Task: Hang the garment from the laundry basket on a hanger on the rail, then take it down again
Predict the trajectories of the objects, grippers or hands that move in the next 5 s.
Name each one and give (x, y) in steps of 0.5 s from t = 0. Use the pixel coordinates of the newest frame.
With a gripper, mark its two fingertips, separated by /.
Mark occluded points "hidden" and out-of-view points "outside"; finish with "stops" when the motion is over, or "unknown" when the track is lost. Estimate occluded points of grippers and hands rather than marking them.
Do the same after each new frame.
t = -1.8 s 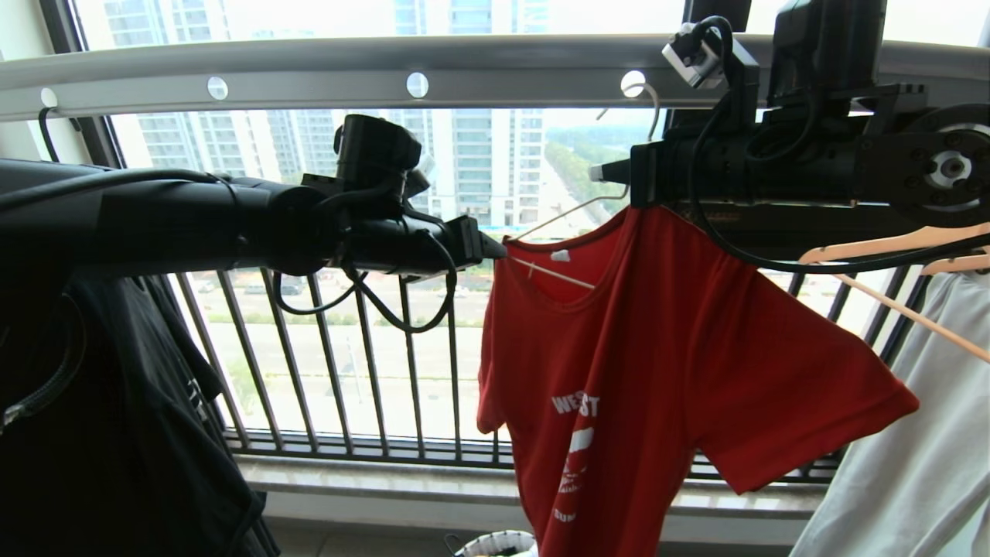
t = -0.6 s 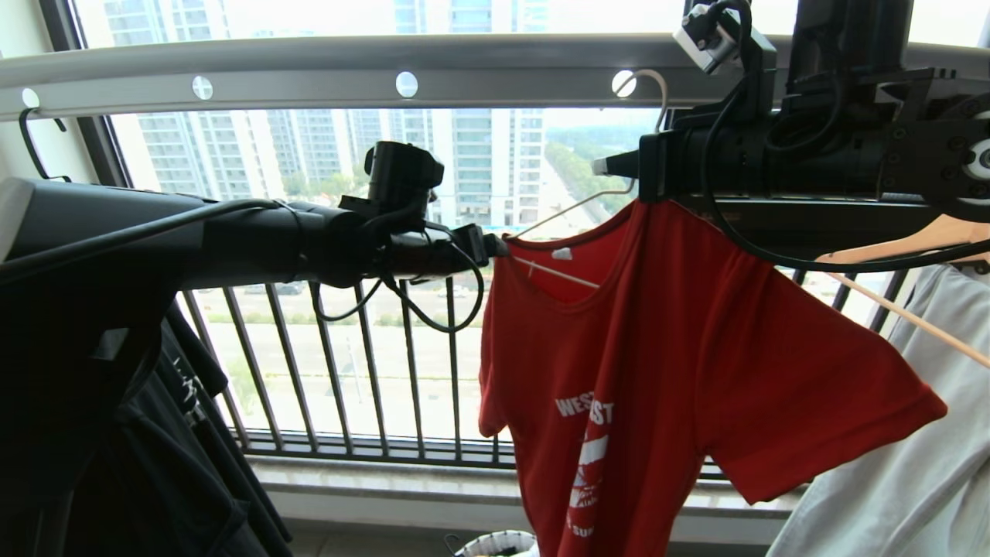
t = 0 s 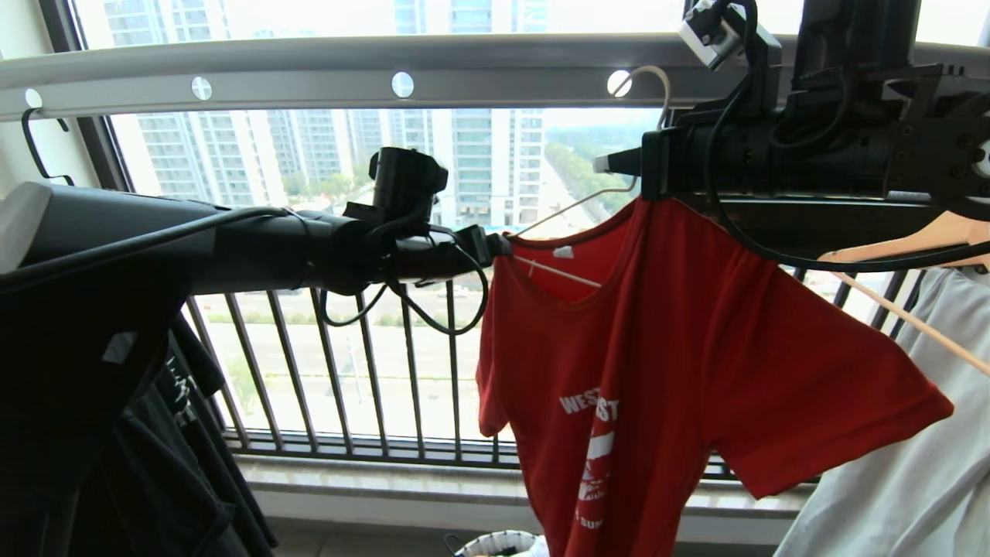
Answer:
red T-shirt: (676, 376) (677, 376) (668, 375) (654, 374) (633, 377) (619, 380) (619, 383) (627, 386) (631, 388) (635, 389) (642, 389)
white wire hanger: (640, 243) (639, 241) (637, 238) (632, 239) (625, 244) (622, 249) (622, 255) (626, 258) stops
robot's left gripper: (456, 266)/(514, 246) (469, 263)/(499, 252) (482, 254)/(484, 253) (478, 249)/(480, 248) (462, 225)/(464, 225) (451, 221)/(453, 220) (447, 217)/(449, 216) (469, 215)/(471, 214) (496, 215)/(498, 214) (511, 225)/(513, 224) (550, 224)/(552, 223)
robot's right gripper: (602, 161)/(606, 160) (602, 160)/(606, 159) (603, 157)/(607, 156) (602, 157)/(607, 156) (600, 172)/(604, 171) (603, 183)/(607, 181) (605, 193)/(609, 191) (603, 200)/(607, 199) (599, 206)/(603, 205) stops

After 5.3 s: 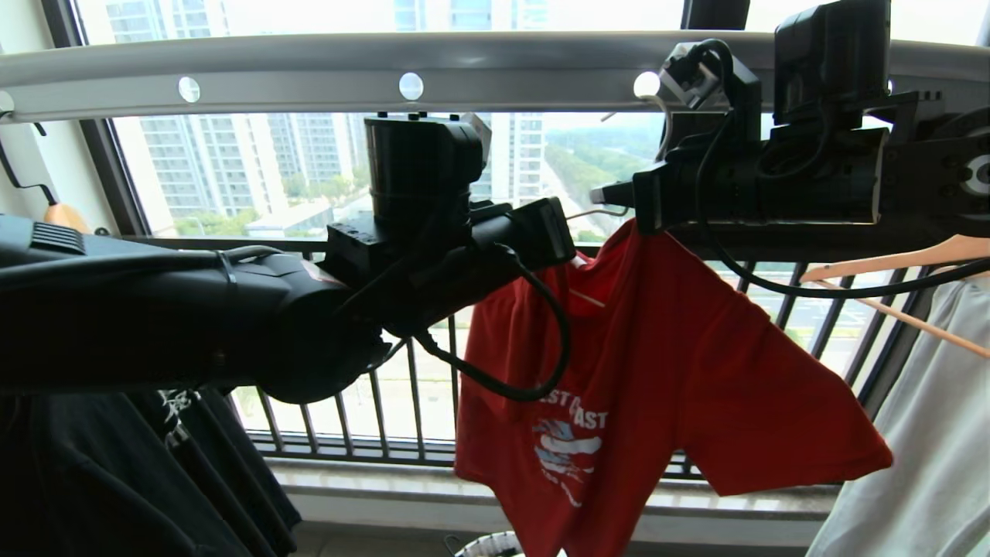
red T-shirt: (647, 390) (650, 391) (653, 387) (635, 378) (618, 369) (644, 378) (672, 389) (671, 395) (671, 398) (682, 402) (685, 402)
white wire hanger: (631, 265) (631, 265) (633, 265) (638, 262) (643, 260) (649, 260) (652, 261) (647, 263) stops
robot's left gripper: (565, 221)/(568, 220) (591, 218)/(595, 217) (572, 210)/(576, 210) (517, 173)/(520, 173) (452, 149)/(455, 151) (463, 152)/(466, 153) (505, 188)/(507, 189) (500, 192)/(502, 194) (534, 200)/(536, 201) (570, 206)/(572, 207) (620, 217)/(623, 218)

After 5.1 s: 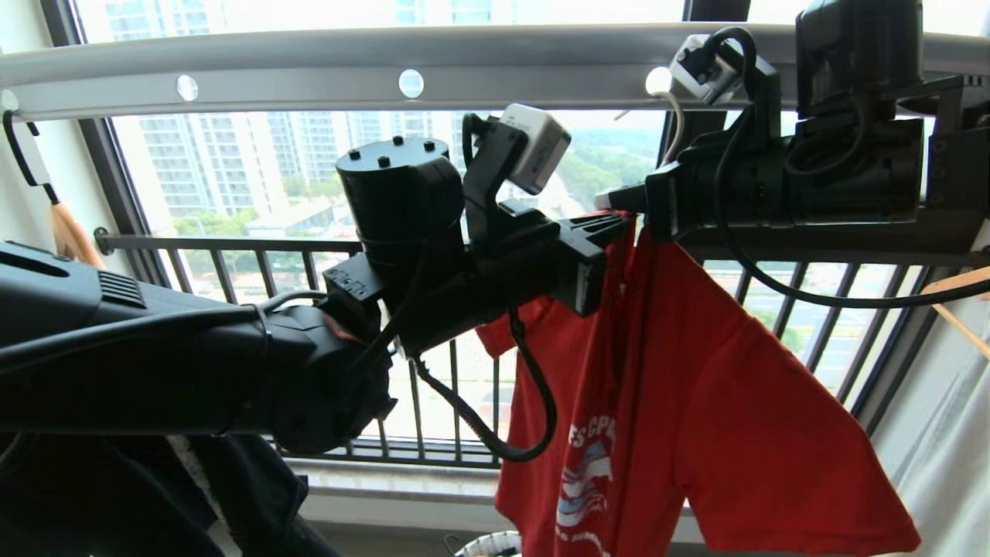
robot's left gripper: (624, 215)/(628, 217) (623, 218)/(626, 220) (606, 218)/(609, 220) (582, 239)/(586, 241) (548, 238)/(603, 264) (503, 237)/(547, 247) (544, 261)/(548, 261) (554, 272)/(607, 284) (558, 257)/(614, 268) (576, 255)/(578, 255) (572, 228)/(575, 229)

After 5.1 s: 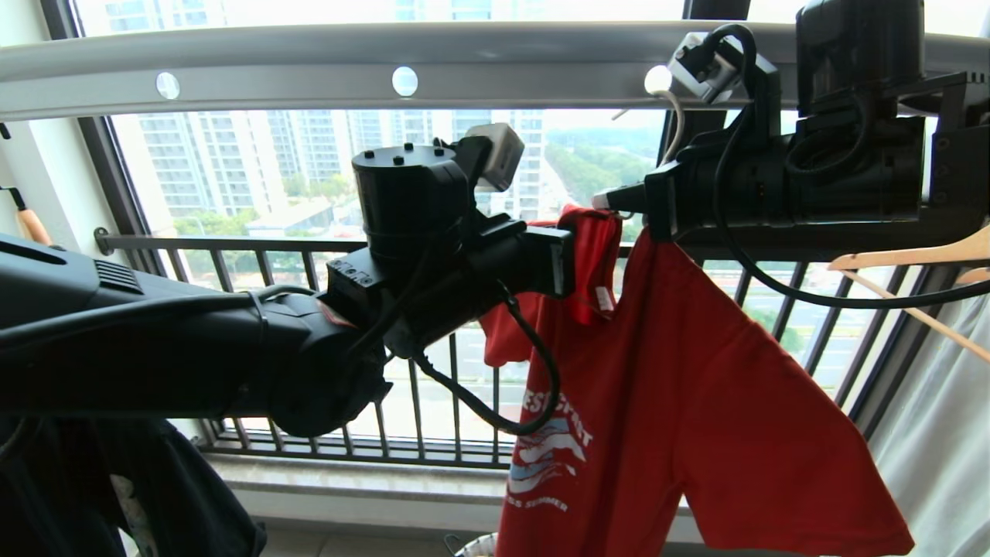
robot's left gripper: (573, 225)/(576, 225) (580, 240)/(582, 240) (555, 243)/(603, 252) (529, 210)/(607, 220) (552, 247)/(641, 260) (556, 286)/(629, 292) (580, 307)/(607, 311) (610, 342)/(618, 343) (599, 326)/(649, 336) (603, 319)/(667, 330) (598, 337)/(666, 352)

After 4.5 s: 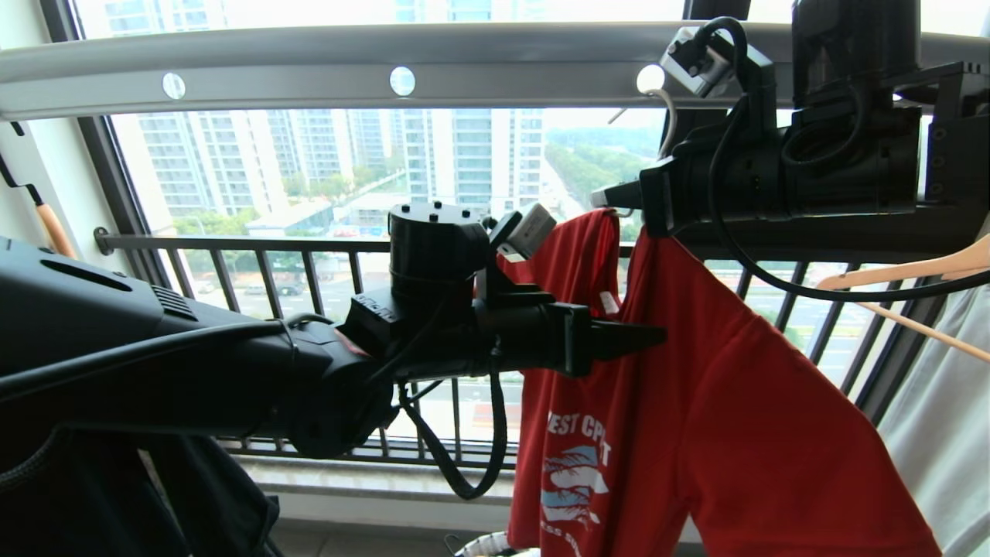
robot's left gripper: (603, 317)/(667, 329) (598, 336)/(666, 351) (606, 333)/(672, 349) (634, 345)/(643, 348) (675, 350)/(678, 351) (705, 379)/(709, 381) (691, 357)/(700, 361) (599, 283)/(655, 298) (554, 257)/(625, 273) (570, 250)/(611, 257) (589, 255)/(592, 256)

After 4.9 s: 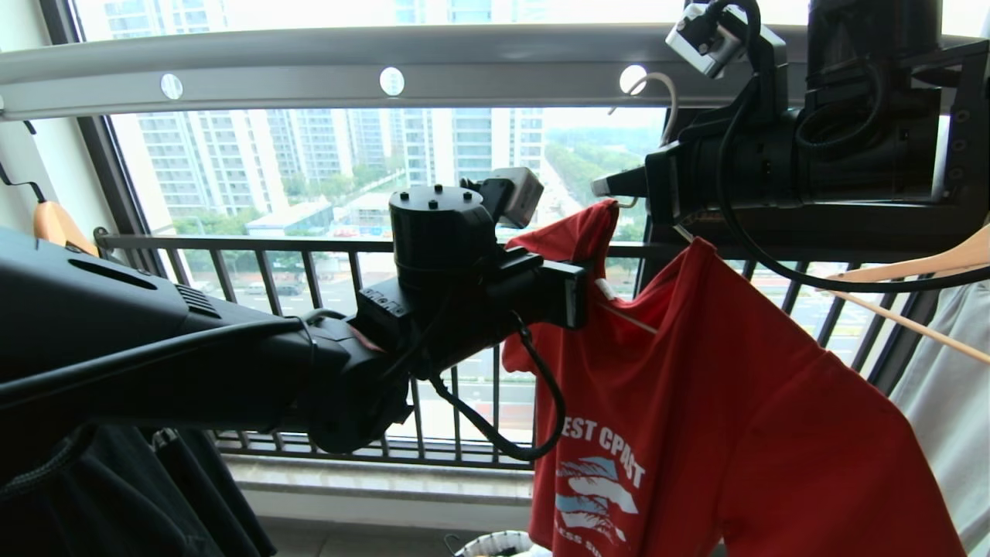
red T-shirt: (705, 408) (698, 407) (691, 405) (699, 405) (691, 407) (673, 406) (654, 406) (635, 402) (628, 398) stops
white wire hanger: (654, 258) (654, 257) (654, 255) (656, 255) (651, 258) (635, 256) (619, 254) (603, 251) (598, 251) (599, 252) (612, 253)
robot's left gripper: (589, 258)/(592, 259) (577, 217)/(579, 217) (561, 231)/(564, 231) (553, 236)/(573, 237) (529, 227)/(591, 228) (484, 173)/(576, 162) (463, 143)/(567, 120) (463, 161)/(568, 144) (461, 159)/(568, 140) (462, 159)/(570, 141) (479, 165)/(545, 155)
robot's right gripper: (599, 185)/(603, 183) (601, 185)/(605, 183) (604, 180)/(608, 179) (604, 180)/(608, 178) (603, 186)/(607, 184) (602, 197)/(607, 195) (601, 226)/(641, 210) (681, 310)/(735, 278) (705, 423)/(758, 372) (693, 463)/(721, 428) (715, 471)/(716, 469)

